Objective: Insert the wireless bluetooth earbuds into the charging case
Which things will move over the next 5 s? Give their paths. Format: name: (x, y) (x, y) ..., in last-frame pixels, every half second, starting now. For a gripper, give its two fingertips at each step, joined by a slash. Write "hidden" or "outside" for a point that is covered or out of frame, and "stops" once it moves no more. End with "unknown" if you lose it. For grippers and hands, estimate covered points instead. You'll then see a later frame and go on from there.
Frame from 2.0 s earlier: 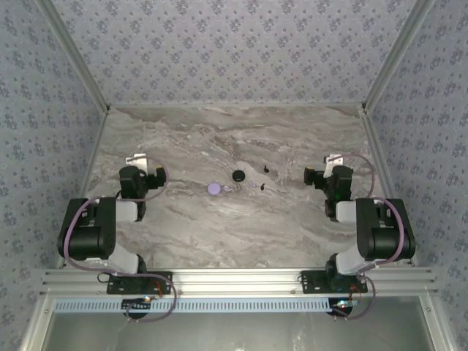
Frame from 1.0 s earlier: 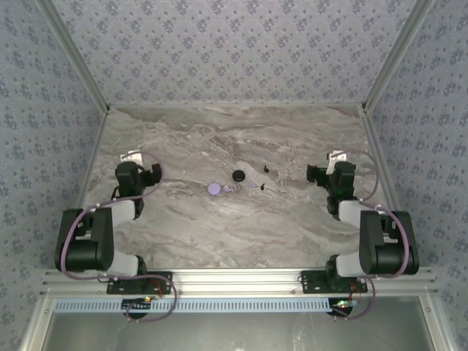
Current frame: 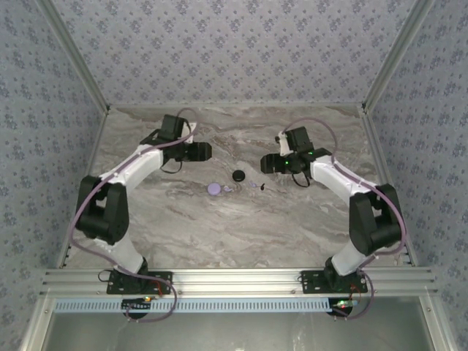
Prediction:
robot's left gripper: (195, 154)/(209, 153) (216, 160)/(224, 160) (225, 167)/(230, 167) (228, 171)/(232, 170) (226, 178)/(230, 177) (225, 181)/(229, 180) (219, 173)/(226, 171) (223, 171)/(231, 168) (224, 177)/(232, 174) (228, 179)/(235, 176) (230, 177)/(236, 174)
robot's right gripper: (264, 165)/(281, 165) (248, 171)/(252, 171) (246, 176)/(248, 176) (245, 177)/(247, 177) (244, 173)/(246, 173) (244, 171)/(247, 171) (248, 169)/(253, 171) (240, 171)/(245, 173) (241, 175)/(245, 177) stops

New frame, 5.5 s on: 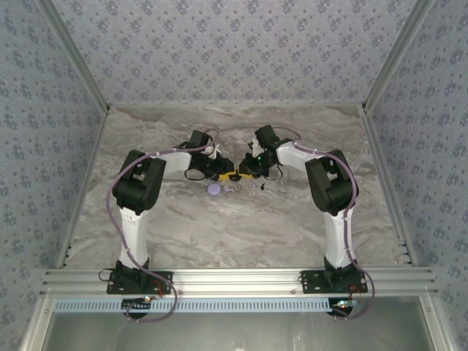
black round charging case: (235, 175) (235, 175) (235, 164) (237, 142) (240, 138) (241, 138) (241, 139) (240, 141) (239, 143) stops
robot's left gripper: (231, 176)/(236, 173) (232, 175)/(235, 173) (230, 169)/(232, 168) (233, 139)/(235, 138) (235, 138)/(237, 137) (236, 138)/(238, 137) (237, 139)/(239, 138) (236, 146)/(240, 145) stops
robot's right gripper: (240, 174)/(243, 175) (240, 173)/(244, 175) (248, 166)/(254, 169) (254, 144)/(260, 147) (248, 139)/(253, 141) (243, 137)/(246, 138) (243, 137)/(245, 138) (244, 139)/(245, 139) (241, 141)/(242, 141) (242, 141)/(244, 141) (247, 141)/(254, 140)

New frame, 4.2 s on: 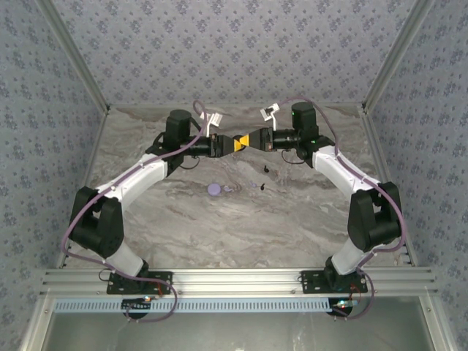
black round charging case: (238, 143) (239, 144) (239, 145) (241, 148) (243, 151) (241, 154) (237, 157) (234, 160) stops
robot's left gripper: (237, 147)/(240, 146) (238, 147)/(240, 147) (237, 147)/(240, 150) (241, 150)/(243, 154) (241, 154)/(243, 158) (240, 157)/(242, 160) (234, 161)/(236, 164) (232, 164)/(234, 167) stops
robot's right gripper: (242, 141)/(243, 142) (244, 141)/(249, 141) (245, 148)/(252, 146) (244, 150)/(253, 147) (247, 147)/(257, 144) (255, 143)/(266, 141) (272, 153)/(282, 155) (268, 162)/(272, 162) (268, 164)/(269, 164) (267, 166)/(268, 166) (259, 169)/(261, 169)

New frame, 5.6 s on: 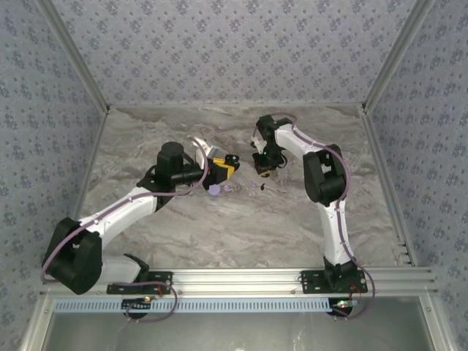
robot's right gripper: (260, 173)/(263, 173) (264, 172)/(266, 172) (269, 177)/(271, 177) (270, 176)/(271, 176) (268, 172)/(270, 172) (264, 170)/(270, 170) (261, 172)/(269, 174) stops

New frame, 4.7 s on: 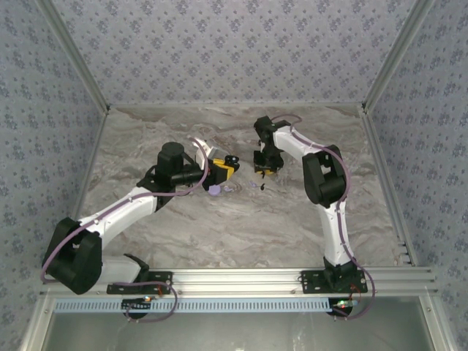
black earbud: (263, 174) (263, 174) (264, 174) (265, 174) (266, 174) (265, 174) (265, 174) (265, 173) (264, 166) (263, 159) hidden
robot's right gripper: (260, 172)/(266, 173) (260, 173)/(266, 173) (261, 173)/(265, 172) (263, 172)/(267, 171) (260, 174)/(267, 172) (261, 173)/(269, 172) (261, 173)/(268, 173) (263, 172)/(268, 172) (261, 165)/(266, 165) (260, 155)/(265, 155) (255, 144)/(259, 144)

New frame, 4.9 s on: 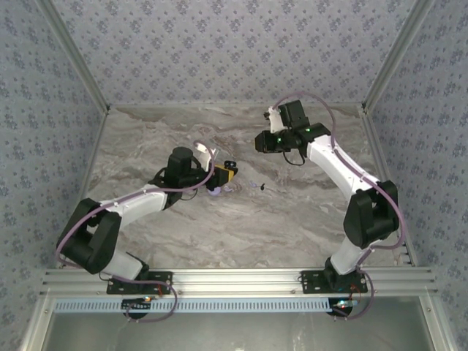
black round charging case: (230, 167) (233, 160) (236, 156) (237, 154) stops
robot's left gripper: (229, 172)/(232, 173) (231, 164)/(234, 166) (235, 159)/(237, 161) stops
robot's right gripper: (256, 145)/(260, 145) (247, 142)/(251, 142) (239, 143)/(243, 142) (237, 143)/(241, 143) (236, 144)/(240, 143) (236, 145)/(240, 144) (236, 145)/(241, 144) (236, 147)/(241, 146) (235, 149)/(242, 147) (234, 148)/(244, 145) (236, 149)/(246, 147)

